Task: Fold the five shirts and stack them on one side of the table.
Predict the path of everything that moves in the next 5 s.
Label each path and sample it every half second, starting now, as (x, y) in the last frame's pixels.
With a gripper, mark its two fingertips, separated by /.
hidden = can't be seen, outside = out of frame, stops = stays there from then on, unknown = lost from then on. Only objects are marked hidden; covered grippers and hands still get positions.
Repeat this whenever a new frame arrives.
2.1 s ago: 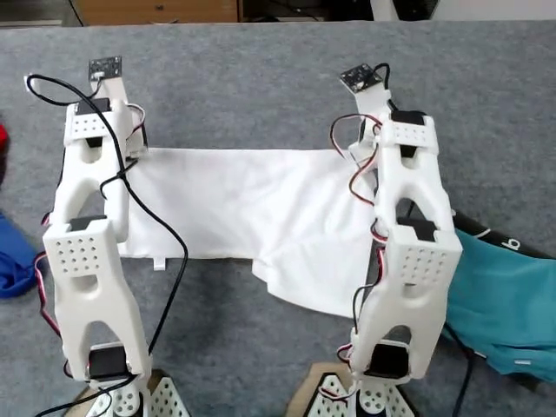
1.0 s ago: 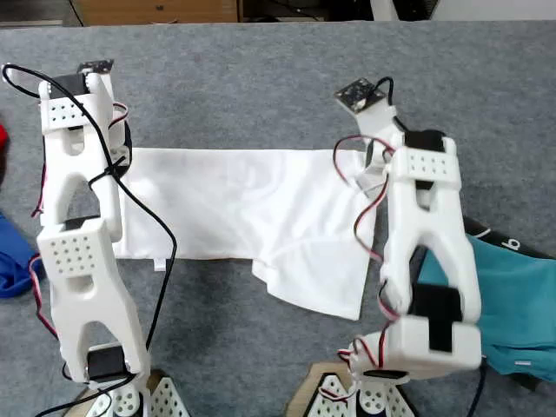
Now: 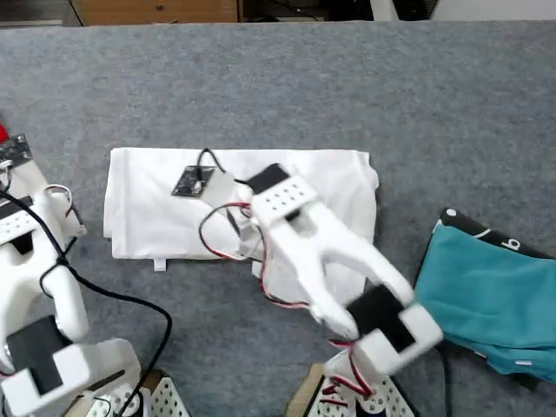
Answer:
white printed T-shirt: (252, 217) (250, 218) (248, 219) (248, 219) (248, 219) (247, 217) (246, 215) (245, 214) (245, 214) (245, 214) (245, 207)
left gripper: (54, 247)/(75, 238) (50, 248)/(69, 240) (45, 250)/(63, 242) (45, 250)/(63, 242) (85, 202)/(101, 196) (92, 185)/(107, 180) (100, 168)/(114, 163) (36, 185)/(50, 176) outside (4, 228)/(17, 217) (6, 228)/(21, 216)
right gripper: (245, 252)/(254, 236) (238, 247)/(245, 235) (231, 242)/(236, 233) (228, 231)/(235, 219) (280, 193)/(288, 181) (286, 188)/(294, 176) (291, 183)/(300, 171) (231, 186)/(238, 172) (188, 192)/(195, 174) (184, 189)/(188, 179) (189, 175)/(192, 168)

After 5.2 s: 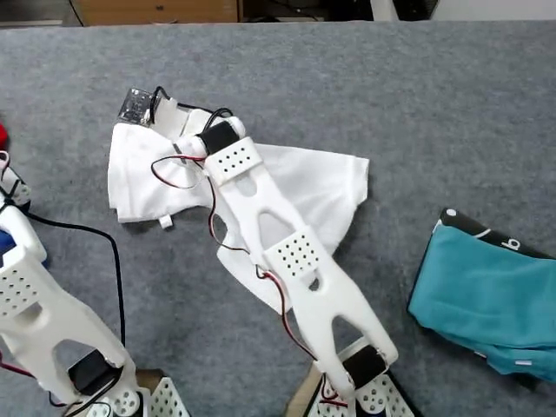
blue shirt: (14, 261) (12, 262) (11, 264) (8, 267) (10, 262) (19, 245) stops
left gripper: (7, 228)/(23, 215) outside outside outside outside (19, 214)/(31, 203) (52, 212)/(65, 203) (86, 211)/(98, 203) (102, 206)/(114, 200) (108, 199)/(118, 193) (112, 197)/(119, 193)
right gripper: (191, 169)/(195, 162) (171, 198)/(173, 185) (154, 224)/(155, 205) (150, 226)/(152, 210) (155, 209)/(157, 202) (160, 186)/(162, 181) (165, 173)/(168, 168) (170, 160)/(173, 155) (173, 152)/(177, 147) (176, 147)/(179, 142) (182, 142)/(185, 136)

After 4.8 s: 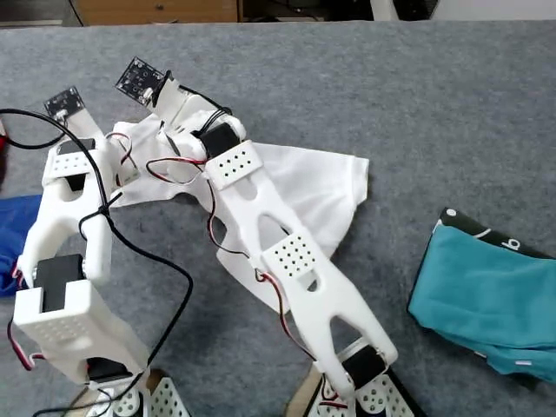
white printed T-shirt: (245, 198) (245, 197) (244, 198) (239, 202) (234, 205) stops
left gripper: (111, 195)/(120, 189) (113, 200)/(118, 197) (111, 208)/(116, 204) (100, 232)/(106, 229) (85, 231)/(97, 225) (75, 222)/(94, 214) (86, 186)/(112, 172) (80, 202)/(104, 187) (72, 235)/(91, 222) (76, 240)/(94, 228) (75, 239)/(92, 227)
right gripper: (177, 144)/(181, 139) (186, 139)/(190, 133) (188, 137)/(191, 132) (185, 139)/(190, 132) (174, 148)/(183, 134) (174, 153)/(187, 134) (221, 147)/(235, 126) (267, 209)/(278, 189) (294, 285)/(301, 264) (282, 309)/(286, 288) (276, 313)/(280, 292)

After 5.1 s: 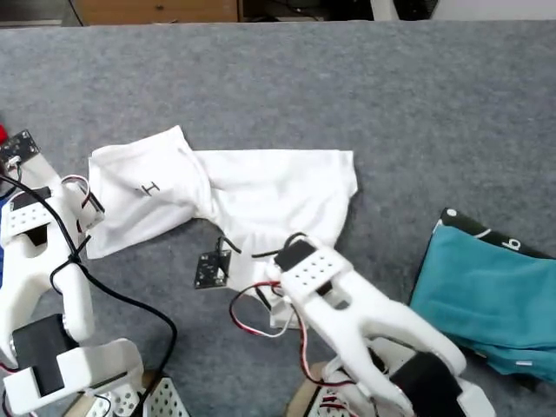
left gripper: (75, 239)/(92, 227) (75, 239)/(92, 227) (75, 237)/(92, 225) (75, 238)/(92, 225) (75, 239)/(92, 226) (75, 203)/(97, 188) (146, 153)/(175, 141) (160, 142)/(182, 129) (167, 141)/(179, 134) (168, 139)/(173, 136) (137, 119)/(142, 114)
right gripper: (276, 313)/(280, 292) (283, 320)/(287, 299) (286, 320)/(288, 303) (286, 315)/(287, 305) (288, 308)/(289, 302) (283, 278)/(285, 273) (285, 275)/(287, 269) (285, 275)/(287, 269) (285, 275)/(287, 269) (286, 273)/(287, 268) (312, 231)/(316, 226)

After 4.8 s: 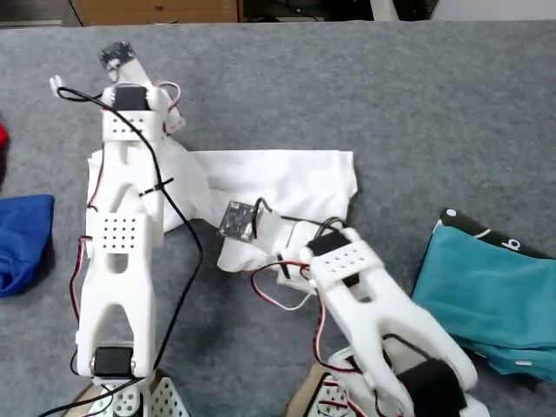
white printed T-shirt: (229, 199) (224, 193) (233, 165) (276, 196) (304, 242) (265, 186) (241, 155) (240, 149) (238, 139) (243, 160) (247, 170)
left gripper: (162, 137)/(167, 134) (99, 90)/(106, 85) (45, 82)/(52, 78) (0, 130)/(2, 136) outside (0, 129)/(4, 130) (64, 98)/(70, 98) (94, 83)/(101, 82) (92, 68)/(99, 66) (94, 123)/(101, 122) (101, 146)/(108, 144)
right gripper: (287, 271)/(288, 266) (351, 170)/(358, 167) (436, 90)/(450, 85) (525, 83)/(547, 70) outside (483, 0)/(504, 0) (370, 1)/(381, 0) (323, 3)/(330, 2) (314, 5)/(321, 2) (327, 36)/(334, 33) (335, 50)/(342, 47)

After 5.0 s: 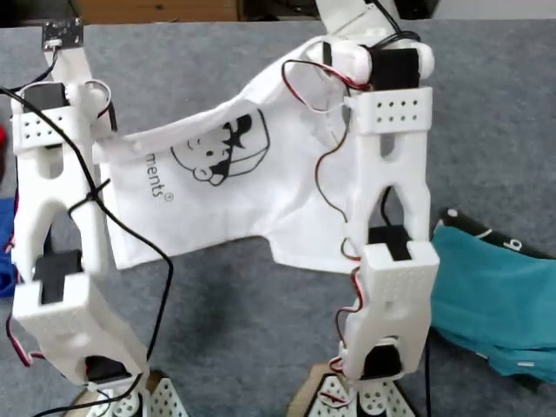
white printed T-shirt: (247, 170) (250, 178) (251, 181) (252, 183) (252, 185) (252, 189) (251, 192) (250, 194) stops
left gripper: (101, 146)/(108, 144) (111, 174)/(118, 172) (114, 182)/(121, 181) (117, 190)/(124, 189) (117, 201)/(124, 199) (117, 214)/(124, 212) (120, 223)/(127, 221) (123, 235)/(130, 233) (125, 245)/(132, 243) (118, 245)/(125, 243) (132, 255)/(141, 255)
right gripper: (335, 50)/(342, 47) (341, 63)/(347, 59) (342, 71)/(349, 68) (343, 79)/(350, 75) (343, 84)/(350, 81) (348, 100)/(355, 96) (354, 152)/(360, 148) (356, 224)/(361, 219) (361, 257)/(367, 252) (353, 262)/(358, 257) (349, 264)/(356, 257)

